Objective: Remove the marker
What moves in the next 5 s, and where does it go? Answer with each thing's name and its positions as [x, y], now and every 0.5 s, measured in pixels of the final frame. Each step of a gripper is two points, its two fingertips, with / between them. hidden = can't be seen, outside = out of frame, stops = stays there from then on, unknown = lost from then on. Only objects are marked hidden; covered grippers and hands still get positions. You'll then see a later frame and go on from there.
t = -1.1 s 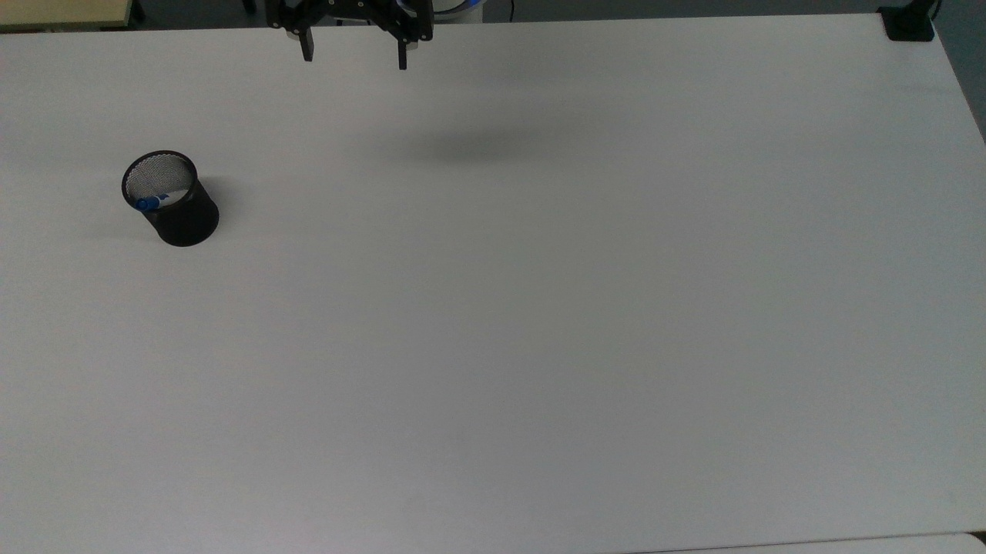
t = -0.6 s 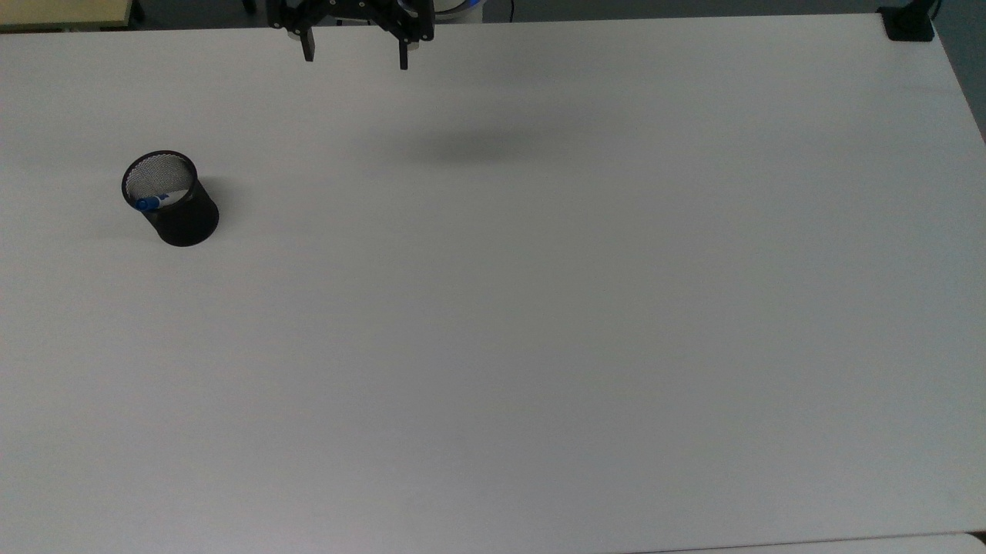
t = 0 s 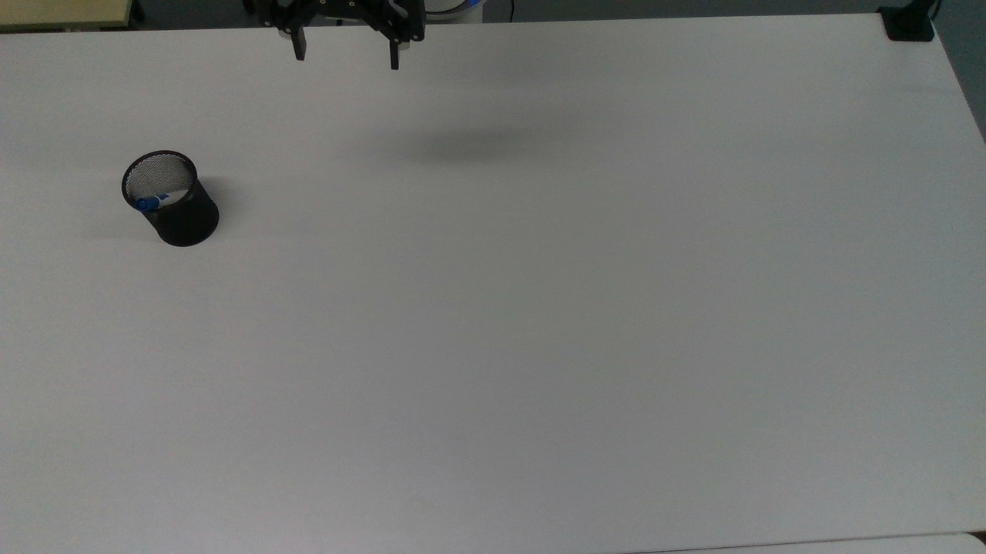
white marker with blue cap: [166, 200] [166, 200] [166, 200] [166, 200] [162, 201] [151, 183] [133, 151] [228, 148] [341, 180] [387, 196] [436, 202]
gripper: [305, 54]/[391, 63] [233, 71]/[319, 74] [126, 147]/[208, 155] [109, 192]/[179, 201] [141, 213]/[157, 215] [139, 213]/[154, 215] [103, 163]/[120, 166] [207, 155]/[223, 155] [329, 194]/[343, 194] [344, 216]/[373, 214] [332, 204]/[407, 201]

